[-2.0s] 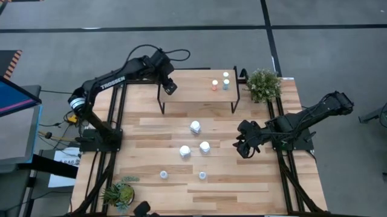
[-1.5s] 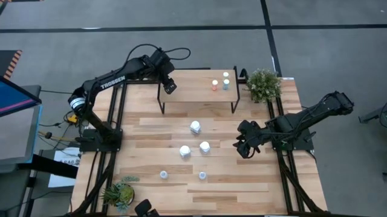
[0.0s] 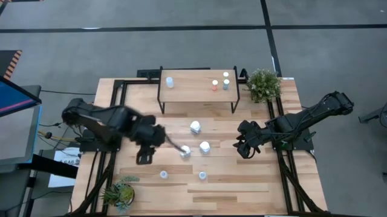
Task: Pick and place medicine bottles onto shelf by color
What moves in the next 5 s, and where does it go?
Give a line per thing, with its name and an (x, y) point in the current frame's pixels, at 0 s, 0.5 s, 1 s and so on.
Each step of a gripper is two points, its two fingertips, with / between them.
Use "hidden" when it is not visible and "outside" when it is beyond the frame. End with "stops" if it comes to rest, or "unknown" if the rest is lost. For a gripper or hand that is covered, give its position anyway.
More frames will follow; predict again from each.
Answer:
robot's left gripper: (156, 140)/(156, 150) (149, 150)/(151, 158) (148, 157)/(147, 170) (159, 166)/(157, 179) (167, 169)/(165, 182) (167, 170)/(166, 180) (168, 167)/(168, 171) (180, 127)/(180, 132) (173, 96)/(174, 100) (170, 89)/(171, 93) (167, 87)/(168, 91)

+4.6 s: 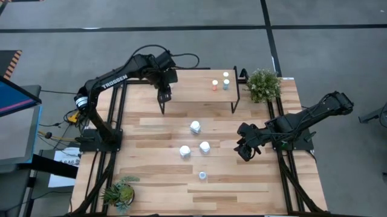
robot's left gripper: (170, 88)/(171, 92) (168, 87)/(168, 91) (169, 88)/(170, 92) (169, 86)/(170, 93) (168, 76)/(170, 85) (168, 97)/(170, 106) (171, 125)/(172, 136) (184, 164)/(184, 175) (196, 173)/(199, 184) (198, 170)/(201, 181) (202, 168)/(205, 178)
robot's right gripper: (234, 150)/(237, 144) (234, 150)/(237, 144) (234, 150)/(237, 144) (234, 150)/(237, 144) (234, 150)/(237, 144) (234, 150)/(237, 144) (234, 150)/(237, 144) (239, 155)/(241, 148) (251, 162)/(252, 154) (254, 165)/(255, 157) (254, 165)/(255, 157)

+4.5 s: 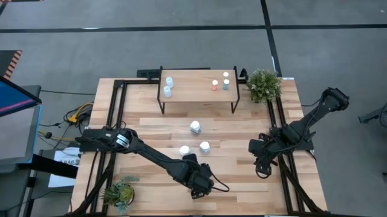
robot's left gripper: (198, 170)/(201, 181) (202, 168)/(205, 178) (204, 171)/(206, 179) (202, 175)/(203, 179) (198, 138)/(200, 142) (189, 98)/(189, 102) (183, 79)/(184, 83) (181, 80)/(182, 83) (181, 79)/(182, 84) (181, 77)/(182, 84) (188, 72)/(188, 80)
robot's right gripper: (254, 165)/(255, 157) (254, 165)/(255, 157) (254, 165)/(255, 157) (254, 165)/(255, 157) (253, 165)/(254, 157) (248, 161)/(250, 154) (242, 153)/(246, 147) stops

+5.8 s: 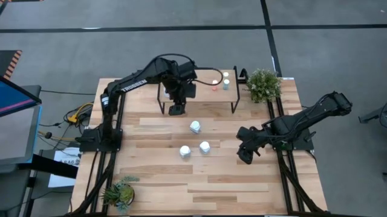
robot's left gripper: (185, 104)/(184, 112) (163, 122)/(163, 131) (152, 125)/(154, 134) (152, 119)/(155, 128) (152, 117)/(155, 126) (151, 116)/(153, 126) (143, 112)/(146, 122) (145, 112)/(148, 122) (147, 116)/(150, 126) (152, 121)/(155, 132) (152, 120)/(155, 131)
robot's right gripper: (237, 154)/(240, 147) (219, 146)/(221, 139) (214, 145)/(215, 136) (206, 131)/(209, 119) (194, 129)/(198, 118) (193, 131)/(198, 121) (192, 130)/(197, 120) (192, 130)/(197, 120) (198, 137)/(203, 126) (205, 151)/(210, 139) (204, 151)/(209, 141)

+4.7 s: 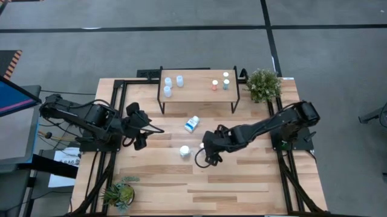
large white bottle with blue label: (205, 148) hidden hidden (201, 146) (201, 146) (200, 140) (197, 116) (196, 92) (196, 86) (196, 81) (196, 78)
robot's right gripper: (206, 152)/(211, 140) (203, 151)/(209, 140) (200, 151)/(205, 141) (198, 150)/(200, 140) (198, 152)/(200, 141) (199, 149)/(200, 143) (193, 119)/(194, 112) (194, 88)/(197, 82) (193, 81)/(195, 75) (193, 81)/(196, 76) (193, 80)/(196, 72)

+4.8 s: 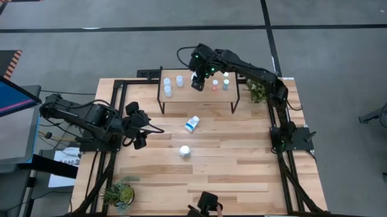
large white bottle with blue label: (185, 152) (185, 152) (185, 152) (185, 152) (185, 152) hidden hidden hidden (197, 105) (194, 95) (190, 88)
robot's left gripper: (151, 120)/(154, 131) (151, 120)/(154, 131) (152, 123)/(155, 133) (167, 137)/(168, 148) (174, 144)/(176, 157) (182, 145)/(185, 157) (186, 145)/(189, 157) (188, 149)/(190, 155) (197, 120)/(200, 125) (193, 89)/(196, 94) (191, 87)/(193, 92)
robot's right gripper: (193, 81)/(197, 73) (192, 72)/(196, 64) (214, 93)/(218, 83) (246, 120)/(250, 109) (251, 143)/(254, 134) stops

